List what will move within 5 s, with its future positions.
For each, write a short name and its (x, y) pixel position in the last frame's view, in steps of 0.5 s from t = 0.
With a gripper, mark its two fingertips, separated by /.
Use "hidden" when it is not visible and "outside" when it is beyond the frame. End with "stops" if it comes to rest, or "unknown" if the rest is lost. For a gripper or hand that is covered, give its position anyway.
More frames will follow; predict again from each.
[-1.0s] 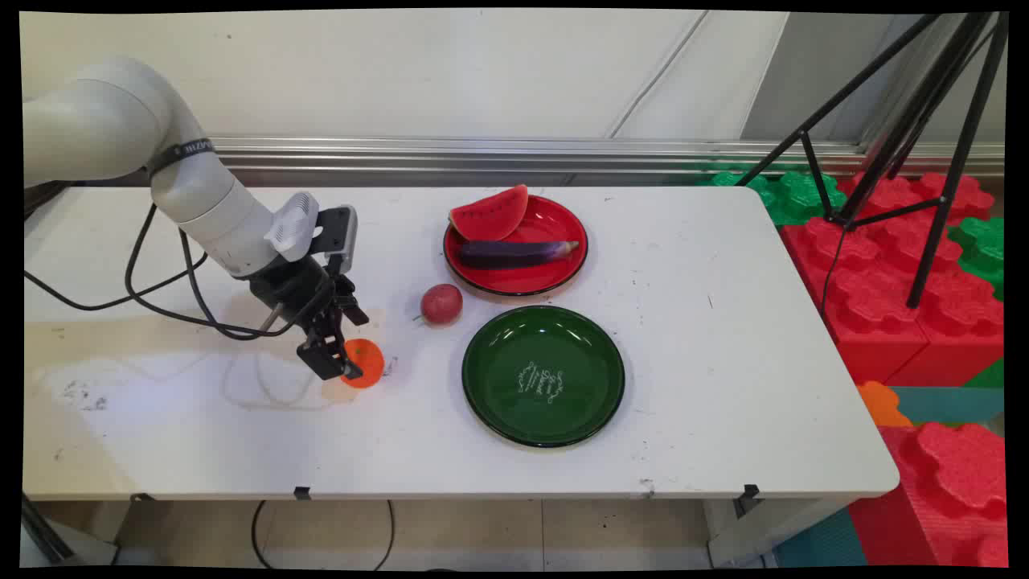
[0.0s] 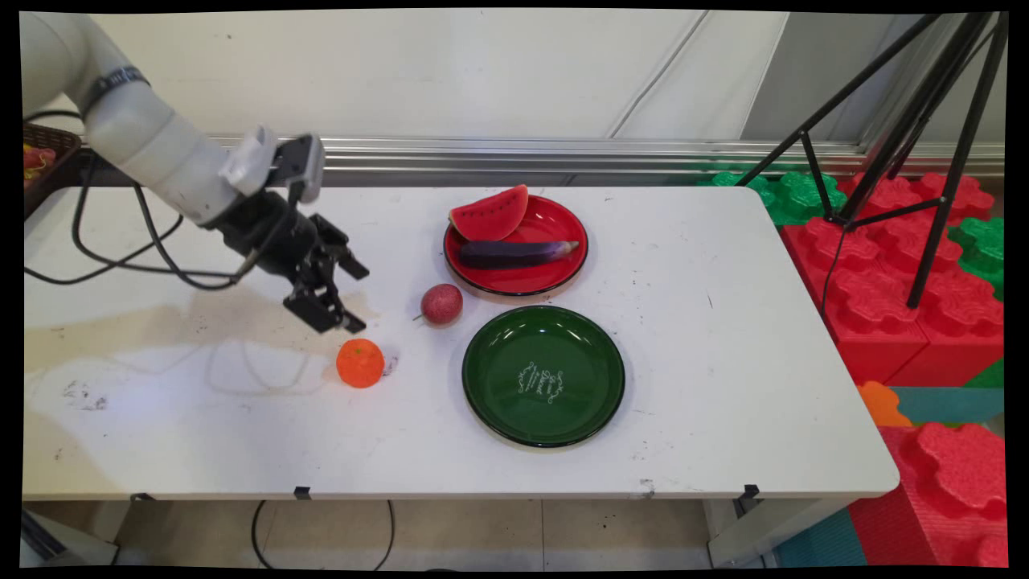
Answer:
robot gripper: (360, 328)/(365, 273) (396, 295)/(397, 243) (431, 261)/(430, 212) (466, 231)/(461, 185) (489, 249)/(484, 206) (492, 258)/(491, 215) (498, 261)/(499, 219) (504, 265)/(505, 224) (508, 265)/(509, 233) (508, 261)/(510, 240) (508, 255)/(511, 236)

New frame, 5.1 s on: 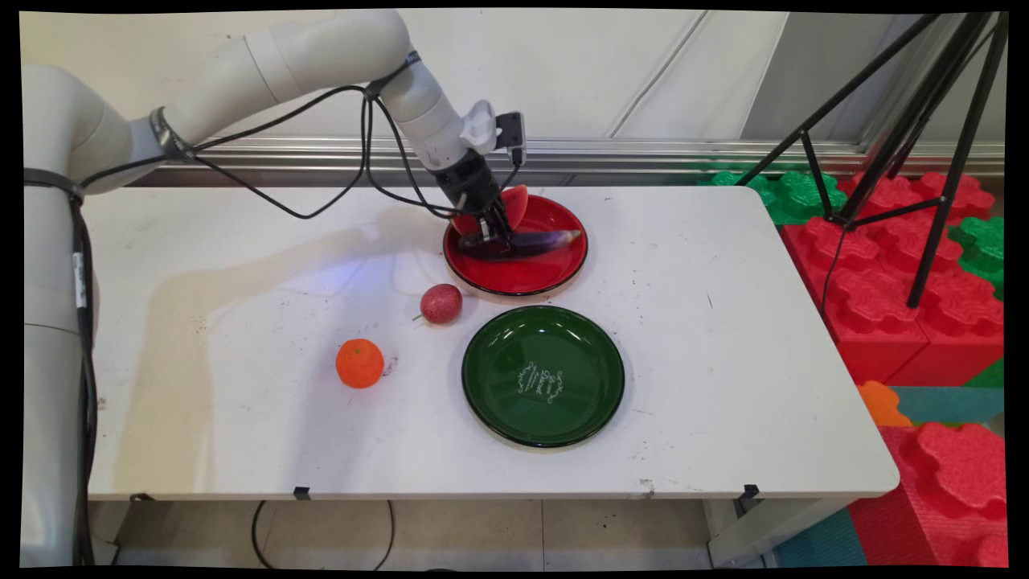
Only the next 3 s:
purple eggplant: (513, 244) (506, 227) (477, 217) (427, 226) (370, 252) (355, 270) (369, 283)
robot gripper: (508, 253)/(511, 235) (496, 234)/(501, 218) (465, 224)/(471, 207) (416, 232)/(422, 214) (360, 258)/(367, 239) (344, 277)/(352, 258) (358, 285)/(368, 263)

